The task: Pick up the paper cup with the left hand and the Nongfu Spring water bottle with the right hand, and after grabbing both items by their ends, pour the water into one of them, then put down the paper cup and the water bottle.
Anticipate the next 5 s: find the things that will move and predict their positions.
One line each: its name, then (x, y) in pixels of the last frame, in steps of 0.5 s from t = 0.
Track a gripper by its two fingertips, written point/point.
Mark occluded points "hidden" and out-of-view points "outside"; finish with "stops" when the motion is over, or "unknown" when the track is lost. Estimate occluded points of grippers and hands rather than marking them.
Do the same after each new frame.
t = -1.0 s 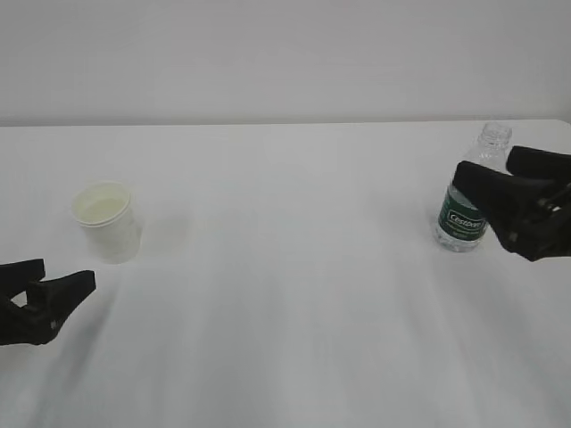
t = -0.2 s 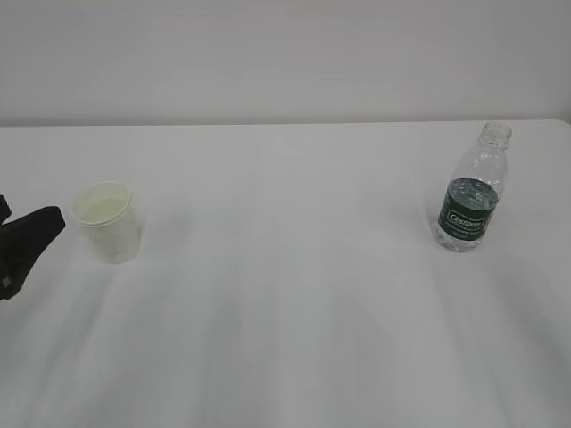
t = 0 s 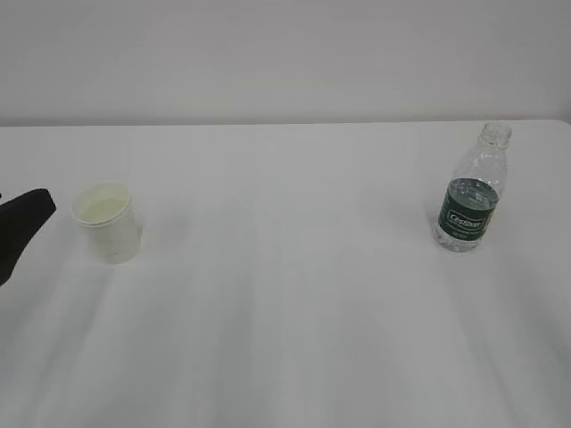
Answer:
robot's left gripper: outside/(41, 194) outside/(20, 168) outside/(6, 138) outside outside outside stops

